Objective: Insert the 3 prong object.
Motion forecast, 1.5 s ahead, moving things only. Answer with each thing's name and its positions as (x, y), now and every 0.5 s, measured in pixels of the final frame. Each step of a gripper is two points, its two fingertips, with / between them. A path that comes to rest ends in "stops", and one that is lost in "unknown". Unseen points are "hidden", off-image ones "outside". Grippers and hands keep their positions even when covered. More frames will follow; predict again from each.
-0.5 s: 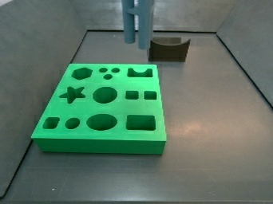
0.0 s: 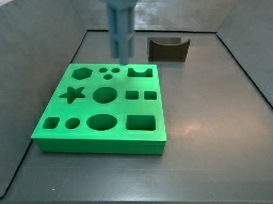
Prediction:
blue three-prong object: (122, 25) (106, 32) (105, 38) (103, 40)
robot gripper: outside (86, 17)/(122, 23) (85, 23)/(120, 29) (83, 26)/(118, 31)

